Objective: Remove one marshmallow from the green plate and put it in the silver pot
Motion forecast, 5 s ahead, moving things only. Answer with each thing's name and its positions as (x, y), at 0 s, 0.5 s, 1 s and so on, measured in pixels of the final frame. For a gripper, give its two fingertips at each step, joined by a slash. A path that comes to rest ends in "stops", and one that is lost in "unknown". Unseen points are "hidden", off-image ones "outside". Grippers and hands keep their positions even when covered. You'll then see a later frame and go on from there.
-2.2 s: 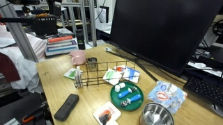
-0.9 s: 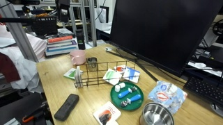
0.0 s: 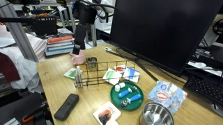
gripper: (75, 54)/(77, 48) (75, 53)/(76, 47) (89, 68)/(91, 60) (101, 85)/(103, 77) (101, 85)/(103, 77) (103, 86)/(110, 79) (111, 88)/(121, 83) (110, 88)/(121, 83) (110, 88)/(123, 86) stops

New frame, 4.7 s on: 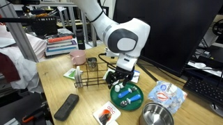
white marshmallow: (117, 88) (117, 88) (117, 88) (117, 87) (118, 87) (123, 86) (130, 82) (142, 85) (154, 98) (153, 109) (154, 118)
gripper: (110, 88)/(123, 86) (108, 88)/(122, 87) (110, 88)/(123, 87) (112, 87)/(123, 86) (116, 88)/(121, 88) (119, 88)/(123, 88) (126, 82)/(131, 81) (140, 86)/(145, 85) (151, 98)/(157, 97) (149, 110)/(158, 109) (143, 100)/(162, 99)

